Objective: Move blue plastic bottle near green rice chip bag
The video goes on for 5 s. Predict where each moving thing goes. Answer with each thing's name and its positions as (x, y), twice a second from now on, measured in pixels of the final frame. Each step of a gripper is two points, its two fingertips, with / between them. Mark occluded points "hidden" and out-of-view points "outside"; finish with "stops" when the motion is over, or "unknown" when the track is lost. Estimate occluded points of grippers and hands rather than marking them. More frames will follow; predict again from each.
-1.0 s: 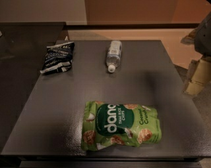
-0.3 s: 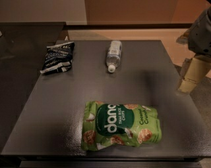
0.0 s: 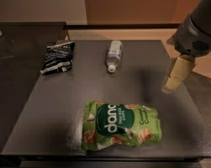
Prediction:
robot gripper: (167, 91)/(168, 42) (148, 86)/(159, 42) (130, 78)/(149, 43) (118, 72)/(146, 44) (109, 67)/(144, 46) (101, 64)/(140, 48) (97, 64)/(136, 52) (97, 65)/(134, 55) (100, 65)/(132, 58) (107, 64)/(125, 61) (107, 64)/(125, 59)

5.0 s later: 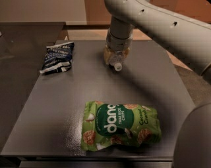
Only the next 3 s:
clear plastic bottle: (115, 53) (114, 55) (115, 60) (117, 67) (118, 73) (118, 78) (119, 84)
robot gripper: (107, 64)/(125, 59) (110, 67)/(125, 59) (113, 73)/(125, 64) (115, 82)/(127, 70) (116, 88)/(127, 76) (117, 94)/(128, 81) (117, 100)/(128, 87)

